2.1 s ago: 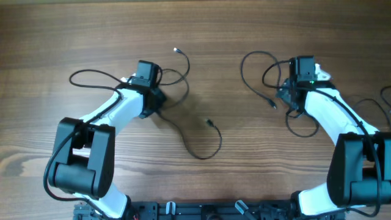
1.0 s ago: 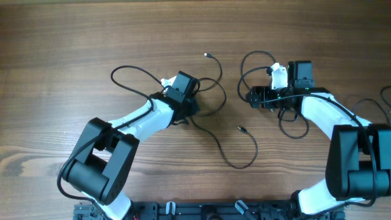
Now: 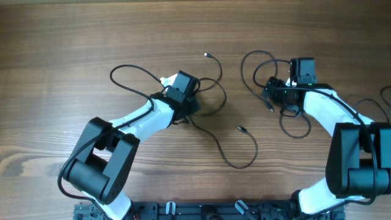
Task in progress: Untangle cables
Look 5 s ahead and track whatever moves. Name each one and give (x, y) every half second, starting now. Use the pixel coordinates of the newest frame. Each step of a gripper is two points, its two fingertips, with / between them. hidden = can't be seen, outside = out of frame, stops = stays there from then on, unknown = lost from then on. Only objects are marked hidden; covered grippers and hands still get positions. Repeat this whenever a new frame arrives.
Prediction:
thin black USB cable: (220, 113) (220, 113) (220, 113) (220, 113) (220, 113) (220, 113) (220, 113) (219, 113) (218, 113) (217, 117) (216, 122)
thicker black looped cable: (276, 94) (273, 89) (271, 88) (277, 80) (329, 52) (371, 32) (370, 47) (370, 52) stops
robot's left gripper: (186, 107)/(191, 105) (186, 107)/(191, 105) (186, 107)/(191, 105) (184, 109)/(188, 107) (184, 109)/(189, 107) (184, 109)/(188, 107) (185, 109)/(188, 107) (185, 109)/(186, 108) (184, 111)/(185, 111) (202, 123)/(202, 123) (203, 92)/(203, 92)
robot's right gripper: (265, 90)/(289, 101) (247, 88)/(270, 90) (252, 98)/(266, 94) (266, 92)/(266, 92) (337, 35)/(337, 35) outside (366, 28)/(366, 28) outside (331, 22)/(346, 43) (276, 43)/(282, 58) (244, 70)/(248, 70)

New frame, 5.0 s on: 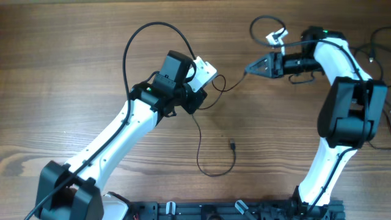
thin black USB cable: (216, 122) (222, 122) (228, 119) (222, 95) (220, 92) (225, 87) (272, 59) (301, 41) stops
robot's left gripper: (203, 92)/(203, 92) (211, 95)/(211, 95) (217, 88)/(217, 88) (204, 56)/(204, 56) (201, 50)/(202, 50) (182, 63)/(206, 50) (163, 75)/(187, 59) (162, 80)/(186, 63) stops
robot's right gripper: (244, 70)/(248, 70) (223, 81)/(222, 70) (224, 82)/(221, 69) (218, 87)/(215, 74) (204, 92)/(202, 86) (202, 81)/(202, 81) (271, 33)/(271, 33) (301, 5)/(301, 5) (299, 20)/(327, 24) outside (358, 59)/outside

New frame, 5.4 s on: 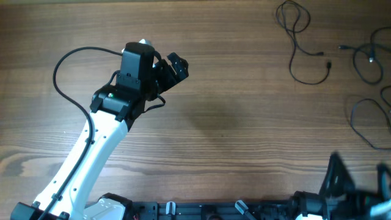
robot's left gripper: (162, 80)/(186, 63) (162, 80)/(186, 63) (162, 80)/(186, 63) (162, 80)/(186, 63) (162, 80)/(186, 63) (162, 80)/(186, 63) (162, 80)/(186, 63) (162, 80)/(186, 63) (162, 80)/(186, 64) (162, 74)/(192, 70) (122, 92)/(156, 88)
robot's right gripper: (335, 150)/(382, 161) (313, 205)/(359, 209) (303, 180)/(327, 197) (305, 144)/(322, 160) (283, 123)/(317, 115) (276, 117)/(309, 108) (277, 116)/(309, 109) stops

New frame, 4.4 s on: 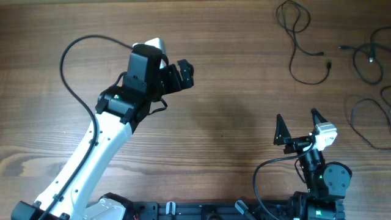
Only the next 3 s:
robot's left gripper: (163, 75)/(193, 68) (134, 86)/(168, 84) (113, 121)/(143, 118) (109, 134)/(138, 131) (111, 120)/(138, 118) (109, 117)/(137, 116) (111, 116)/(140, 117)

